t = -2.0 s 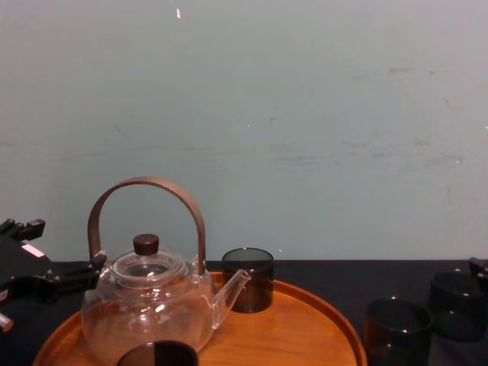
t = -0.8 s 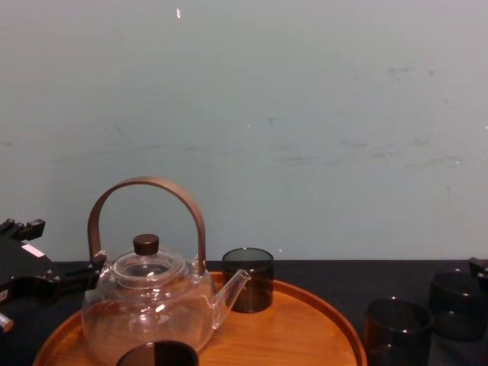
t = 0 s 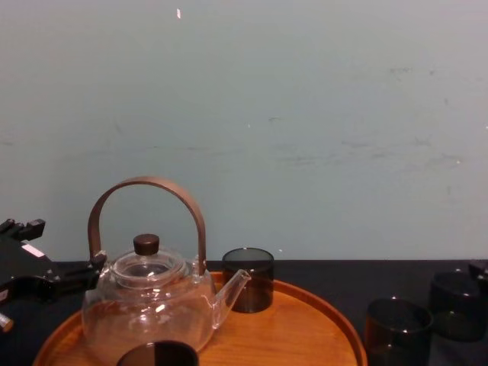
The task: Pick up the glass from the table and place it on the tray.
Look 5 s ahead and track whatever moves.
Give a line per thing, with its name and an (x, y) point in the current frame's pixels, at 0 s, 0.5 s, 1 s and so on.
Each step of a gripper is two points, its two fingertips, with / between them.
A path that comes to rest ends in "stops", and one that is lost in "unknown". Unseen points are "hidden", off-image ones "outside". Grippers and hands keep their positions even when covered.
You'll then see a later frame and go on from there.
right gripper: (473, 269)/(486, 237) (451, 280)/(486, 246) (411, 313)/(467, 275) (407, 341)/(464, 303) (403, 357)/(458, 322) (398, 358)/(452, 324) (382, 350)/(435, 318) (368, 342)/(418, 314) (364, 343)/(412, 316) (361, 341)/(409, 315) (360, 340)/(407, 313)

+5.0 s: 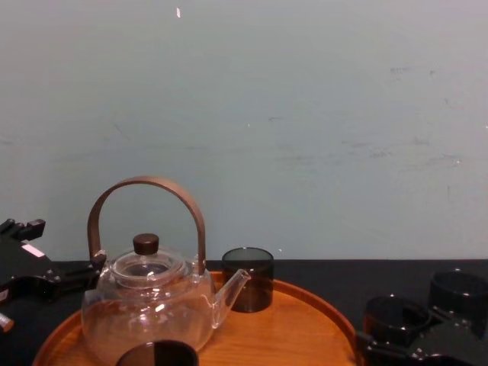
dark smoked glass cup: (395, 335) (395, 335) (398, 317) (371, 296) (329, 311) (291, 325) (273, 336) (262, 350) (258, 359) stops
right gripper: (360, 340)/(407, 313) (361, 339)/(406, 314) (365, 318)/(409, 294) (335, 300)/(381, 271) (293, 321)/(339, 288) (255, 339)/(302, 302) (236, 352)/(284, 312) (224, 364)/(272, 326) (221, 364)/(269, 337) (219, 364)/(269, 337) (220, 364)/(275, 332)

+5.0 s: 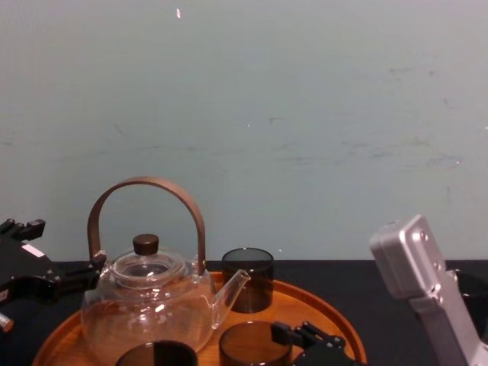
right gripper: (220, 364)/(275, 332) (239, 364)/(294, 329) (313, 358)/(364, 315) (408, 325)/(461, 294) (448, 320)/(486, 291) (471, 315)/(486, 286) (465, 306)/(486, 279) (445, 304)/(486, 277) (439, 300)/(486, 275) (433, 297)/(482, 277) (430, 296)/(478, 281)

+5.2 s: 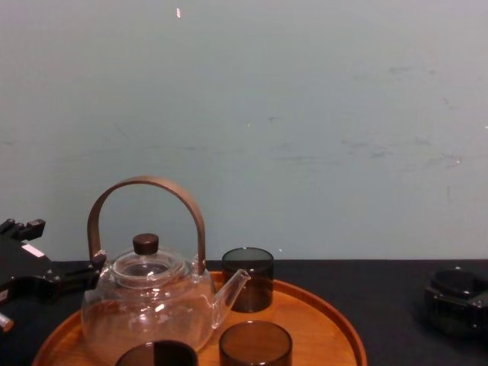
dark smoked glass cup: (460, 303) (461, 303) (461, 303) (461, 303) (461, 303) (460, 303) (454, 301) (430, 290) (389, 290) (347, 289) (311, 291)
right gripper: (429, 296)/(476, 282) (430, 295)/(474, 285) (430, 295)/(474, 285) (430, 295)/(474, 285) (430, 295)/(474, 285) (430, 295)/(473, 285) (424, 293)/(468, 282) (402, 284)/(445, 270) (360, 285)/(403, 269) (319, 286)/(361, 268) (282, 289)/(324, 269)

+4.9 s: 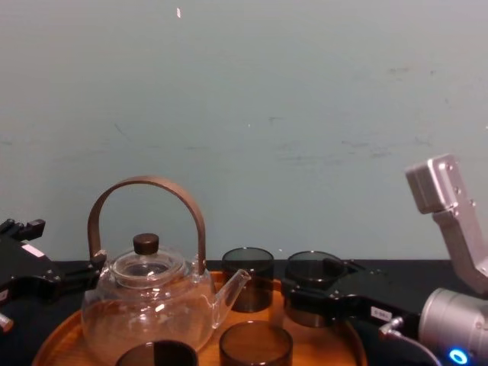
dark smoked glass cup: (314, 289) (297, 297) (293, 306) (291, 310) (289, 312) (289, 312) (291, 310) (290, 312) stops
right gripper: (285, 287)/(327, 267) (268, 297)/(310, 277) (264, 307)/(305, 284) (262, 310)/(304, 289) (260, 311)/(302, 292) (259, 318)/(303, 297) (267, 317)/(310, 294) (268, 305)/(312, 280) (268, 307)/(312, 280) (278, 306)/(322, 277) (292, 303)/(335, 273)

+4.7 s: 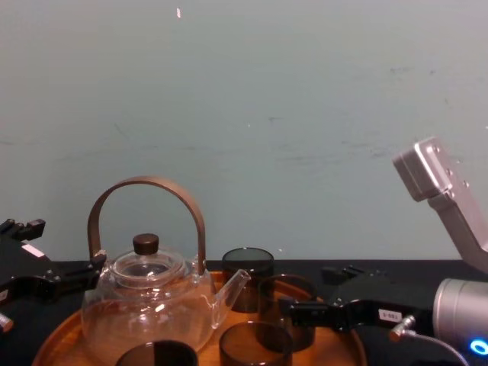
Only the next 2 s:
right gripper: (282, 306)/(326, 275) (298, 302)/(342, 271) (326, 296)/(371, 264) (385, 284)/(433, 255) (428, 277)/(478, 252)

